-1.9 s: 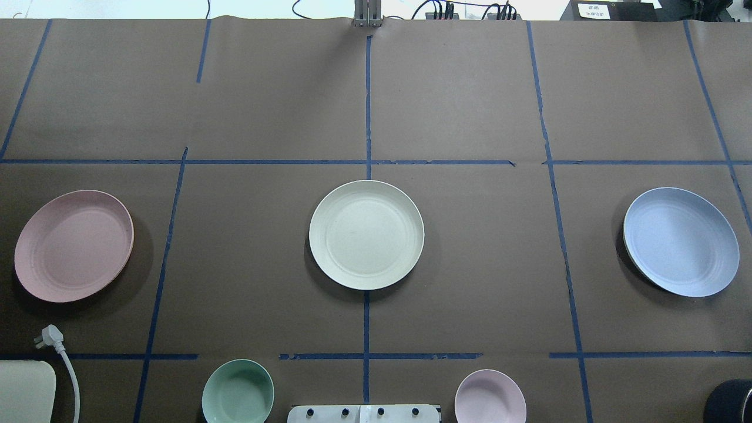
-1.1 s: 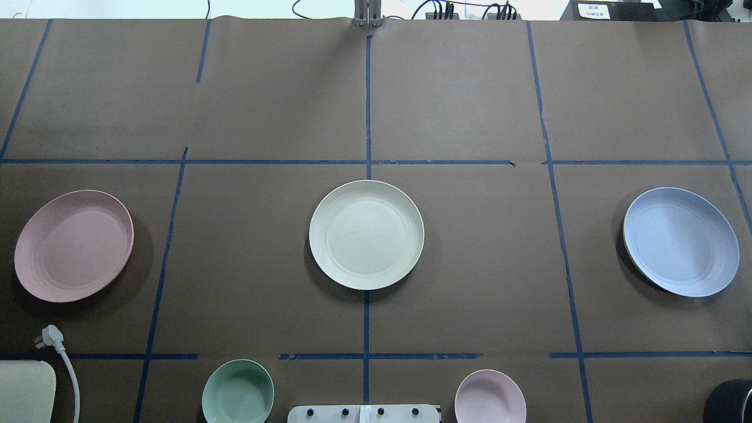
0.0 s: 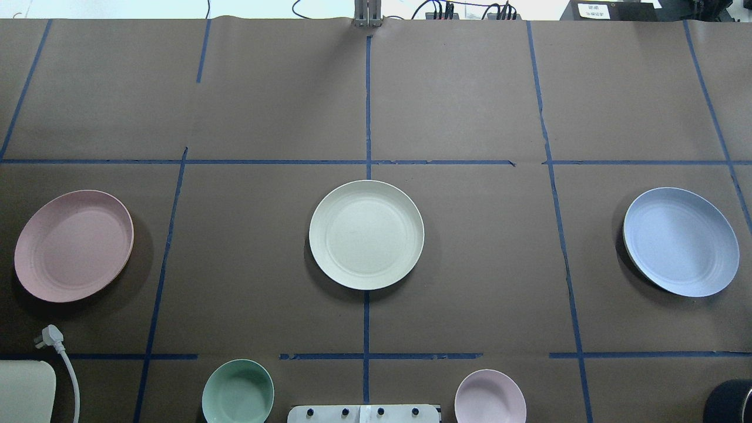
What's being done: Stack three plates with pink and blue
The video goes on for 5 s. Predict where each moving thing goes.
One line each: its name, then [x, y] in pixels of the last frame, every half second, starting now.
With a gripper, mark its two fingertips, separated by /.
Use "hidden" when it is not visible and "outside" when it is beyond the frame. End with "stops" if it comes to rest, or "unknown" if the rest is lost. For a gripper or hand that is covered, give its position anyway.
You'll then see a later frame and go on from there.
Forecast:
pink plate: [74, 246] [74, 246] [74, 246] [74, 246] [79, 244] [101, 234] [156, 209] [259, 188] [342, 215] [363, 228] [367, 234]
robot's left gripper: outside outside/[29, 224] [4, 240]/[42, 237] [12, 244]/[48, 241] [33, 244]/[40, 243] [51, 237]/[54, 236] [133, 201]/[135, 200] [231, 202]/[233, 201] [284, 223]/[287, 222] [308, 238]/[311, 237] [267, 234]/[306, 225]

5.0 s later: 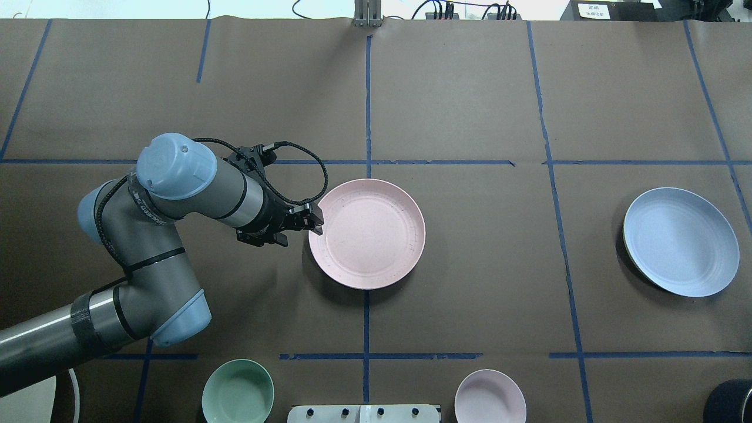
blue plate: [681, 242] [681, 242] [681, 242] [681, 242] [681, 242] [681, 242] [681, 242] [681, 242] [681, 242] [681, 242] [651, 218]
robot's left gripper: [268, 235]/[307, 226] [160, 210]/[205, 217] outside/[17, 210] outside outside stops
robot's right gripper: outside outside outside outside outside outside [741, 233]/outside [728, 234]/outside [722, 238]/outside [723, 241]/[734, 240] [723, 238]/[726, 238]

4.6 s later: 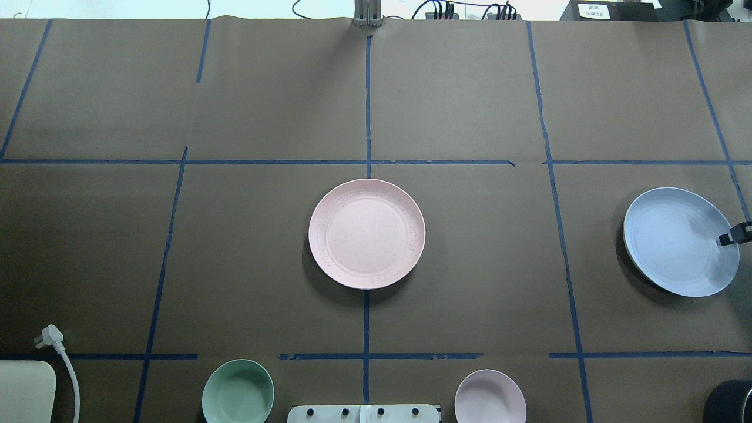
blue plate: [681, 242] [646, 214] [611, 187] [564, 168] [479, 181] [393, 193] [369, 206] [367, 218] [365, 231] stops
robot's right gripper: [724, 240]/[732, 240] [721, 238]/[724, 238] [690, 204]/[692, 204] [578, 163]/[580, 164] [473, 178]/[475, 179] [426, 203]/[428, 203] [419, 214]/[421, 215] [416, 222]/[418, 223] [418, 231]/[421, 232] [411, 228]/[443, 238] [470, 190]/[510, 194]

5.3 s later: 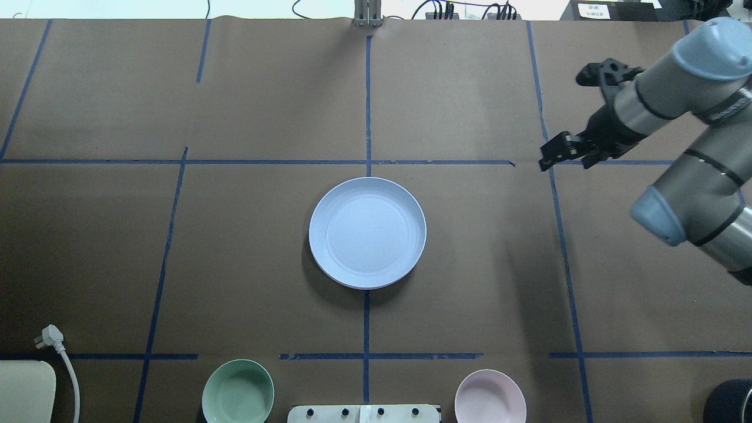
robot's right gripper: [545, 166]/[584, 164] [705, 161]/[742, 149] outside outside outside outside outside outside stops

